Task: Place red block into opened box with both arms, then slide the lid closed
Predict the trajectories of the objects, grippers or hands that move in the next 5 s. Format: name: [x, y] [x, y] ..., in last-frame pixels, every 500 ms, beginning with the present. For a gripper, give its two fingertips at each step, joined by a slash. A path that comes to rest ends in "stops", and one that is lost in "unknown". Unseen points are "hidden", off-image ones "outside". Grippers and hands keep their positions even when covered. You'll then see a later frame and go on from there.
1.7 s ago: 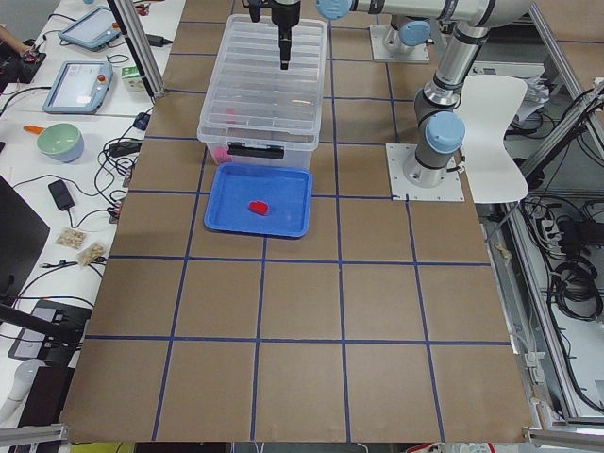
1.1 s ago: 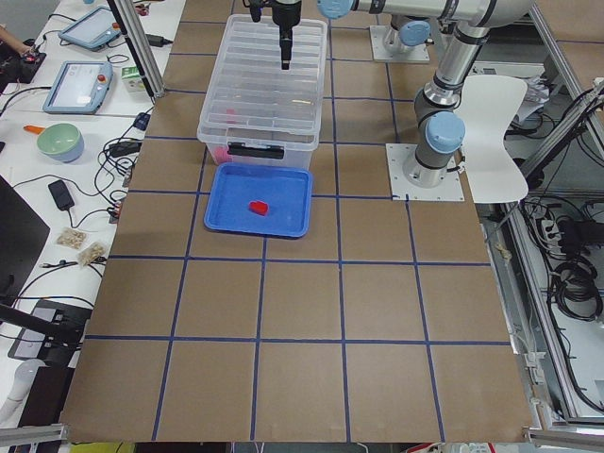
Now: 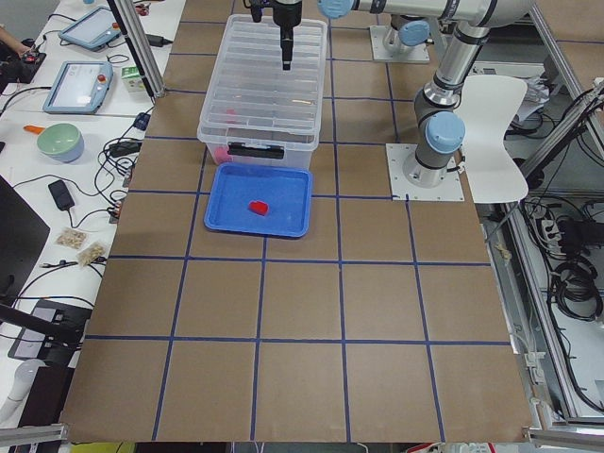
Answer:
clear ribbed plastic lid: [267, 77] [267, 77] [267, 77] [267, 77] [267, 77] [268, 73] [270, 66] [271, 57] [272, 49] [272, 45] [272, 44]
robot's right gripper: [282, 4]/outside [276, 14]/[277, 1] [276, 19]/[276, 8] [275, 23]/[276, 11] [275, 24]/[276, 13] [273, 20]/[274, 9] [273, 15]/[274, 4] [273, 8]/outside [273, 3]/outside outside outside

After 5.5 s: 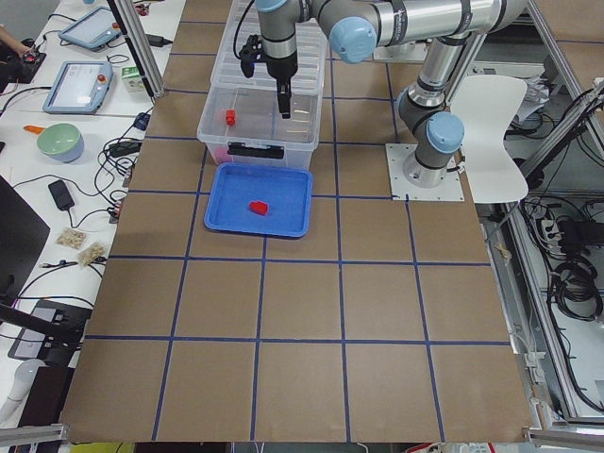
red block: [259, 208] [259, 208] [259, 208] [259, 208] [259, 208] [259, 208] [255, 204] [250, 199] [248, 151] [250, 113] [258, 110]
robot's left gripper: [287, 117]/[287, 94] [270, 162]/[275, 137] [262, 199]/[270, 175] [259, 212]/[268, 188] [259, 219]/[267, 196] [260, 218]/[268, 195] [262, 217]/[268, 200] [257, 208]/[260, 200] [252, 163]/[255, 154] [258, 115]/[259, 107] [263, 122]/[264, 115]

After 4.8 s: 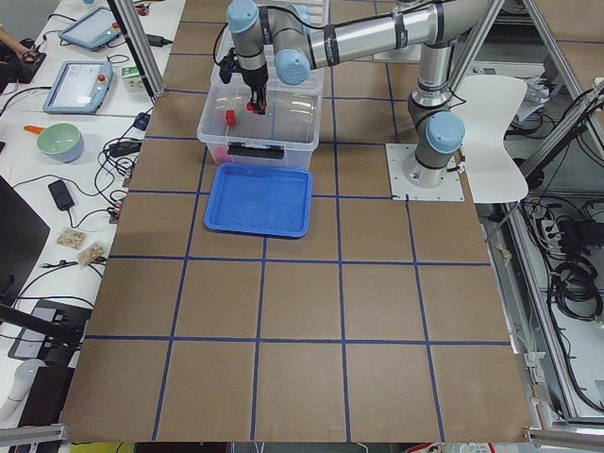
red block: [256, 107] [263, 117] [270, 127] [277, 137] stops
robot's left gripper: [263, 117]/[264, 109] [269, 131]/[271, 124] [278, 138]/[279, 131] [284, 143]/[284, 136] [281, 147]/[282, 134] [273, 133]/[275, 116] [272, 97]/[275, 78] [276, 79]/[280, 60] [276, 75]/[280, 55] [281, 72]/[282, 53] [284, 73]/[284, 53]

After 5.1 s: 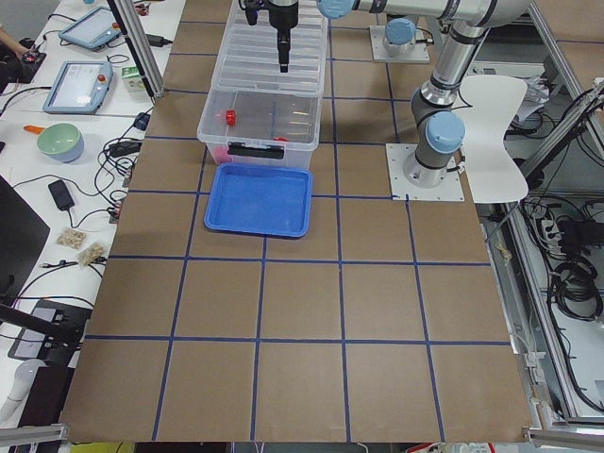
clear ribbed plastic lid: [273, 43] [272, 51] [271, 58] [270, 65] [269, 70] [268, 74] stops
robot's right gripper: outside outside [280, 6]/outside [279, 11]/outside [279, 17]/[280, 3] [280, 19]/[280, 5] [279, 20]/[280, 6] [273, 12]/outside outside outside outside

